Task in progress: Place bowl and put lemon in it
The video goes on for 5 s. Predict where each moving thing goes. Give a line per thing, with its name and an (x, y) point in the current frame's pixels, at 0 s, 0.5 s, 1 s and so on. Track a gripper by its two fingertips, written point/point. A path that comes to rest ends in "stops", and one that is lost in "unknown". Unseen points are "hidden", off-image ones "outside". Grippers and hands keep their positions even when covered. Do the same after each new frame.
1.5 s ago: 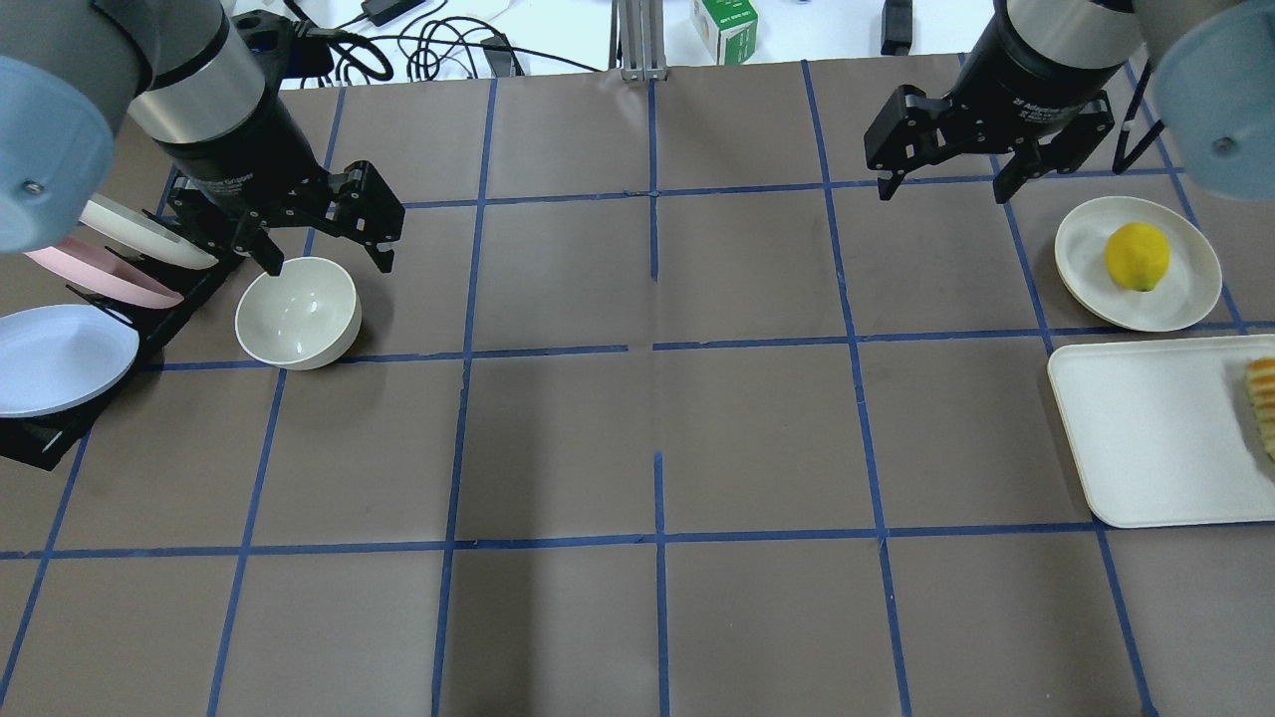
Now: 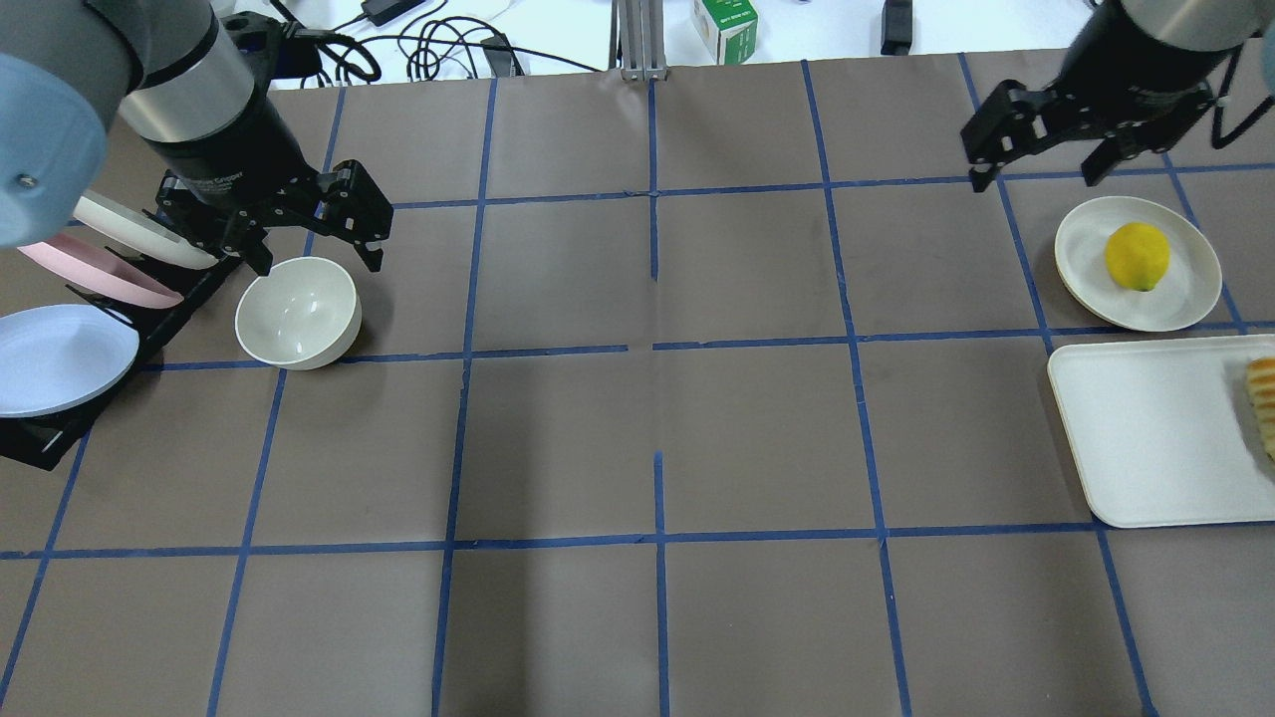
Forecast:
white bowl: (299, 313) (299, 313) (299, 313) (299, 313) (299, 313) (298, 312) (297, 311) (350, 293) (462, 267) (610, 290) (638, 308)
yellow lemon: (1138, 255) (1138, 255) (1138, 255) (1138, 257) (1139, 260) (1149, 257) (1171, 246) (1212, 232) (1259, 217) (1235, 212) (1107, 204)
robot's left gripper: (253, 268)/(352, 260) (138, 284)/(230, 261) (156, 322)/(235, 301) (185, 344)/(258, 323) (204, 353)/(273, 331) (222, 354)/(274, 337) (251, 345)/(252, 345) (264, 308)/(264, 308) (421, 290)/(421, 290) (556, 316)/(556, 316) (587, 334)/(587, 334)
robot's right gripper: (1123, 191)/(1227, 187) (1252, 219)/outside (1187, 231)/(1268, 230) (1110, 247)/(1180, 247) (1096, 259)/(1160, 256) (1117, 270)/(1160, 266) (1126, 264)/(1171, 259) (1186, 232)/(1239, 227) (1232, 225)/outside (1193, 217)/(1256, 212) (1051, 206)/(1116, 207)

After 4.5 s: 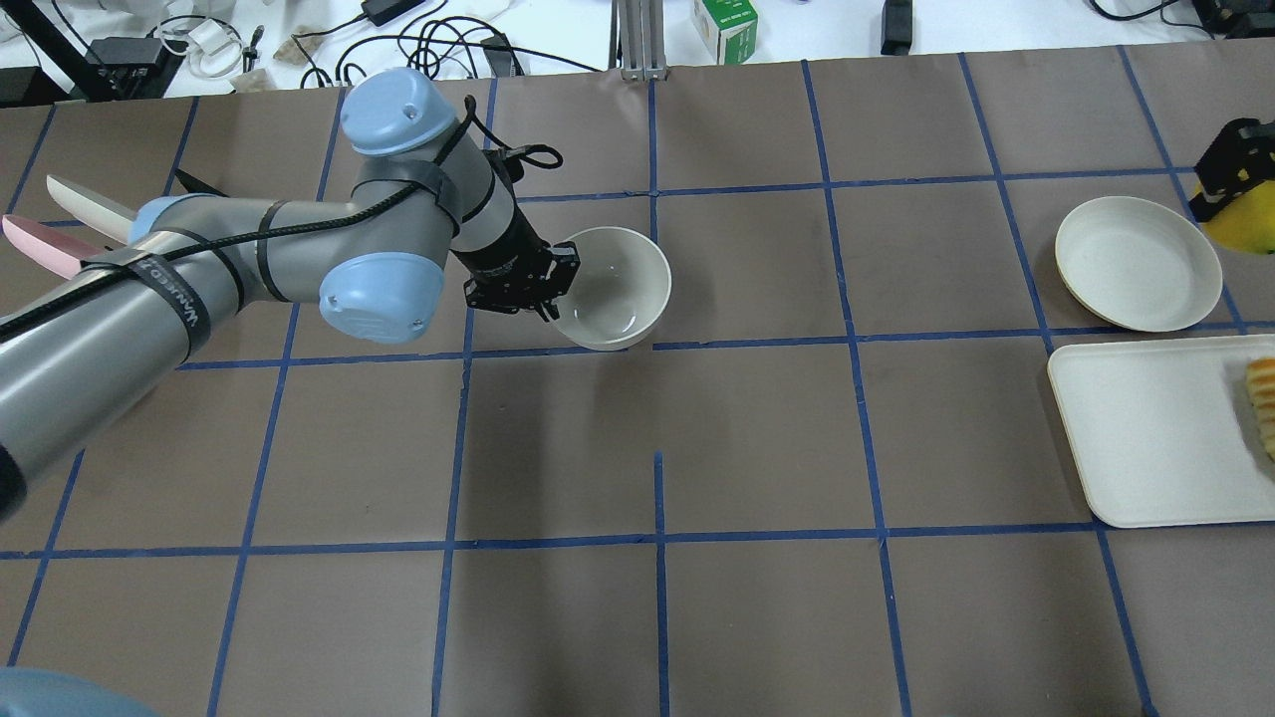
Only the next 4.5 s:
white bowl: (608, 289) (636, 306) stops
yellow lemon: (1245, 213) (1117, 204) (1057, 203) (1050, 206) (920, 236) (789, 266) (664, 296) (651, 314) stops
robot's left gripper: (552, 314)/(552, 314) (585, 333)/(585, 333) (587, 328)/(603, 322) (503, 286)/(568, 268) (441, 266)/(517, 251) (388, 268)/(468, 257) (343, 248)/(428, 242) (328, 247)/(417, 243) (302, 265)/(396, 265) (297, 268)/(392, 270)
robot's right gripper: (1200, 218)/(1263, 213) (1060, 206)/(1125, 206) (1012, 208)/(1076, 210) (1009, 211)/(1073, 213) (907, 207)/(966, 211) (697, 259)/(746, 256) (638, 301)/(684, 295) (629, 320)/(671, 313) (619, 319)/(671, 311) (627, 294)/(706, 279)

